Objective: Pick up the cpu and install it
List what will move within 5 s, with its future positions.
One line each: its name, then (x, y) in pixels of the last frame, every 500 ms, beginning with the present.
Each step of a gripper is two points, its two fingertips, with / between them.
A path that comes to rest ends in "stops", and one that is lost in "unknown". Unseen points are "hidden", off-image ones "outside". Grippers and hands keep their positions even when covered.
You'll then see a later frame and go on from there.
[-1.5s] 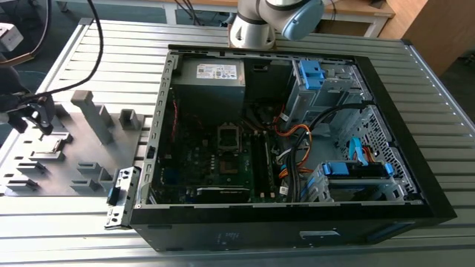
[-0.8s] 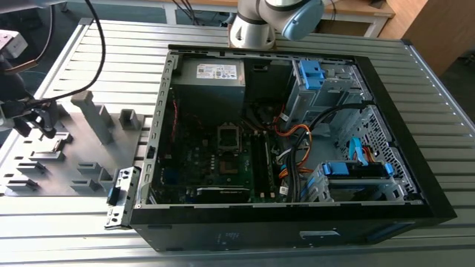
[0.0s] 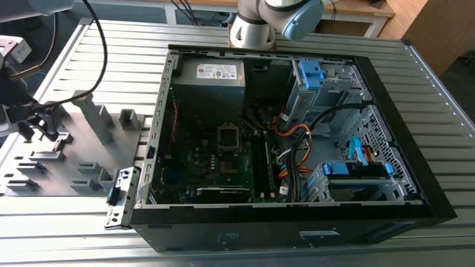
gripper: (60, 144)/(38, 143) (61, 146)/(39, 144) (61, 148)/(40, 147) (62, 149)/(41, 148) (63, 149)/(41, 149) (63, 149)/(41, 149) (63, 149)/(41, 149) (66, 148)/(38, 149) stops

